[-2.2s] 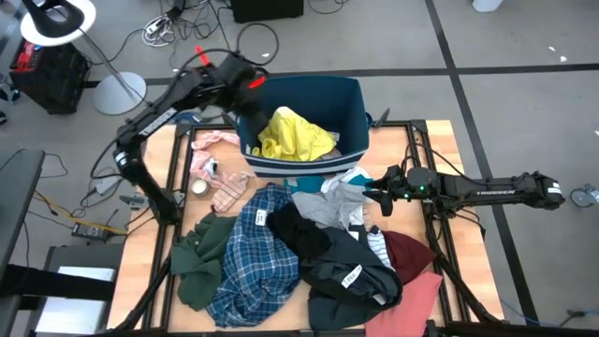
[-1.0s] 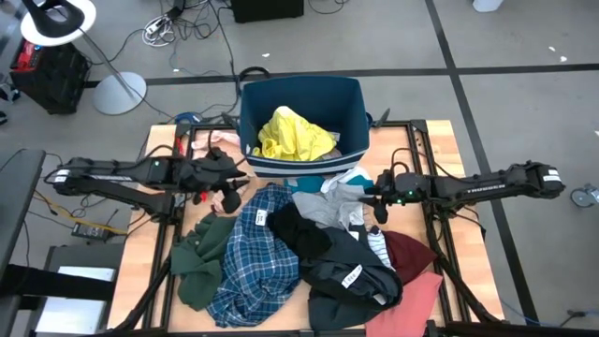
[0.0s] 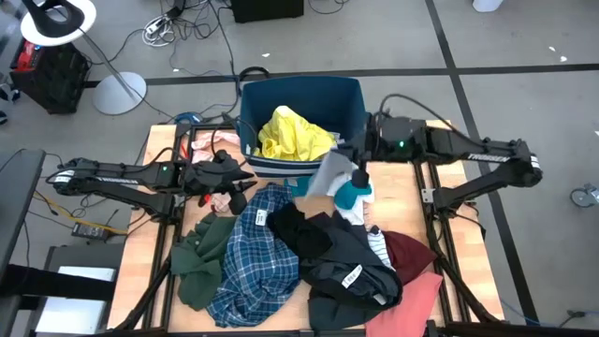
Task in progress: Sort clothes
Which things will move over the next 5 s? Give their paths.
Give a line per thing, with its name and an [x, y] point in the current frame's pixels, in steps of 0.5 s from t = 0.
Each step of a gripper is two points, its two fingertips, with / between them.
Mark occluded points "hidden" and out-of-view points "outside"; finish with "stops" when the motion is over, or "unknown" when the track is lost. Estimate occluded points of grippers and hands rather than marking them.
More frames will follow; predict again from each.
grey garment: [327, 173] [302, 129] [300, 127] [303, 129] stops
dark green shirt: [201, 258] [201, 258] [201, 258] [201, 258] [201, 258] [201, 258] [201, 258] [201, 258] [203, 254] [215, 229] [252, 181]
robot's left gripper: [254, 175]/[257, 181] [257, 179]/[259, 186] [257, 187]/[258, 194] [256, 186]/[258, 193] [249, 189]/[251, 196] [240, 203]/[242, 210] [222, 209]/[225, 215] [217, 223]/[220, 228] [225, 228]/[225, 228] [228, 194]/[228, 194] [243, 139]/[243, 139]
robot's right gripper: [332, 149]/[332, 149] [307, 90]/[307, 90] [311, 93]/[312, 92] [312, 123]/[317, 117] [336, 108]/[343, 98] [380, 123]/[387, 114] [389, 168]/[396, 161] [370, 186]/[375, 178] [369, 184]/[374, 175] [361, 204]/[364, 195] [357, 207]/[360, 198]

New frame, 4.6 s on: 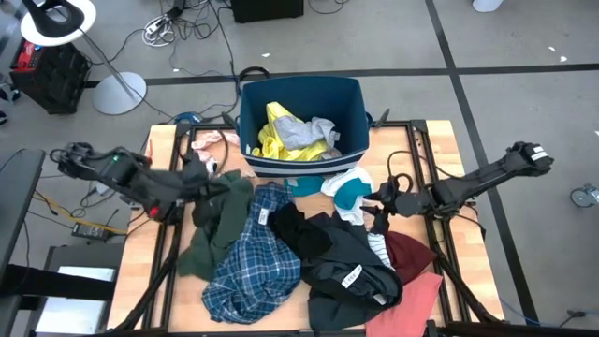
dark green shirt: [217, 225] [260, 170] [285, 115] [280, 95] [288, 122] [294, 145] [289, 153] stops
robot's left gripper: [230, 187]/[230, 187] [249, 122]/[249, 122] [278, 20]/[278, 20] outside [304, 32]/[304, 32] [289, 99]/[290, 100] [285, 99]/[289, 105] [267, 122]/[270, 130] [255, 155]/[259, 163] [245, 177]/[249, 184] [253, 181]/[258, 186]

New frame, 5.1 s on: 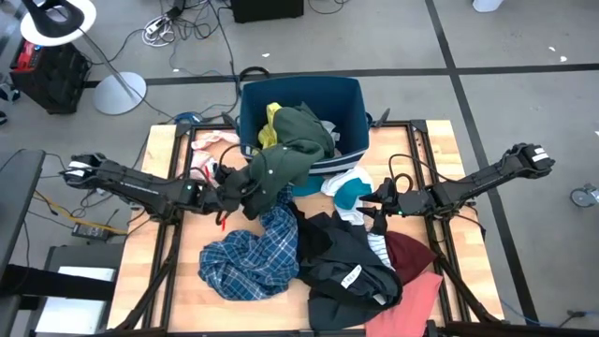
dark green shirt: [288, 157] [294, 154] [292, 156] [293, 155] [294, 153] [294, 153] [294, 153] [294, 153] [296, 149] [301, 139] [297, 134]
robot's left gripper: [256, 181]/[260, 186] [278, 174]/[279, 175] [271, 98]/[271, 98] [273, 112]/[273, 112] [257, 146]/[257, 146] [261, 173]/[261, 174] [256, 182]/[261, 187] [254, 179]/[259, 185] [272, 178]/[272, 179] [276, 127]/[276, 127] [282, 114]/[284, 117]

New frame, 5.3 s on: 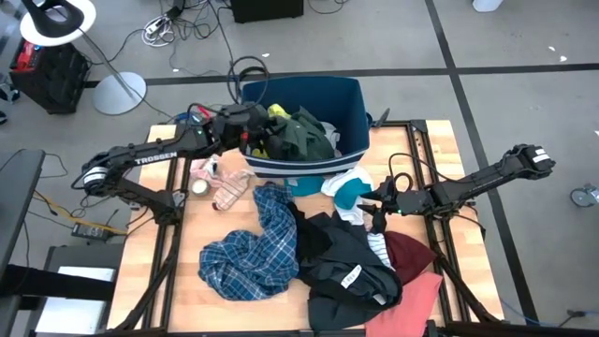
teal sock: [352, 193] [352, 193] [352, 193] [352, 193] [352, 193] [352, 193] [350, 193] [343, 191] [336, 152] [324, 126] [325, 119]
robot's left gripper: [281, 119]/[285, 124] [271, 116]/[275, 121] [270, 125]/[274, 130] [254, 157]/[257, 164] [244, 190]/[246, 197] [245, 195]/[247, 202] [245, 202]/[246, 210] [245, 199]/[246, 206] [246, 200]/[246, 207] [250, 204]/[250, 211] [250, 205]/[250, 211]
robot's right gripper: [357, 206]/[360, 197] [357, 206]/[360, 197] [357, 206]/[360, 197] [357, 206]/[360, 197] [359, 202]/[362, 193] [365, 200]/[367, 192] [363, 197]/[366, 188] [348, 188]/[348, 187] [333, 149]/[333, 149] [330, 112]/[330, 112] [327, 109]/[334, 101]

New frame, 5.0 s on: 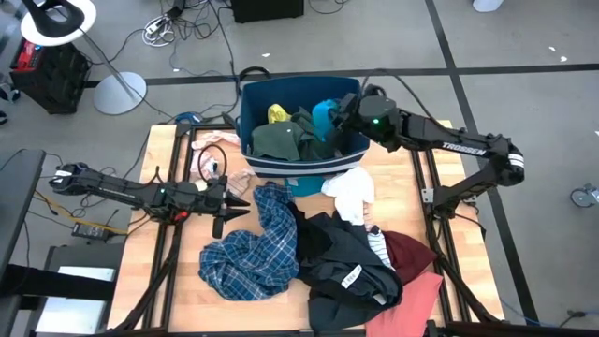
teal sock: [325, 119] [338, 137] [343, 148] [343, 149] [343, 149] [343, 149] [343, 149] hidden hidden hidden hidden
white garment: [349, 194] [349, 194] [349, 194] [349, 194] [349, 194] [349, 193] [348, 193] [344, 183] [338, 171] [332, 158] [333, 148]
robot's right gripper: [327, 109]/[334, 101] [339, 128]/[348, 119] [340, 138]/[347, 131] [339, 156]/[344, 147] [337, 190]/[341, 180] [349, 197]/[355, 190] [351, 200]/[362, 190] [359, 201]/[360, 200] [352, 190]/[352, 190] [342, 152]/[342, 152] [328, 114]/[330, 112]

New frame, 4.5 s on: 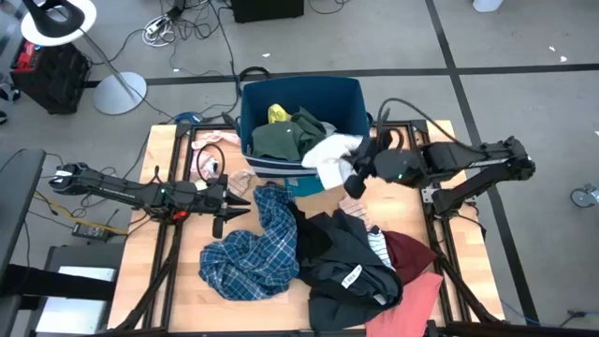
white garment: [332, 158] [333, 148] [334, 139] [335, 131] stops
teal sock: [305, 184] [305, 184] [305, 184] [305, 184] [305, 184] [305, 184] [305, 184] [302, 185] [303, 179] [312, 145] [314, 120]
robot's right gripper: [342, 152]/[342, 152] [328, 114]/[330, 112] [324, 123]/[331, 115] [343, 137]/[351, 125] [354, 183]/[359, 173] [337, 195]/[343, 187] [321, 196]/[327, 188] [312, 192]/[313, 191] [312, 182]/[312, 182] [320, 127]/[320, 127] [325, 104]/[326, 103]

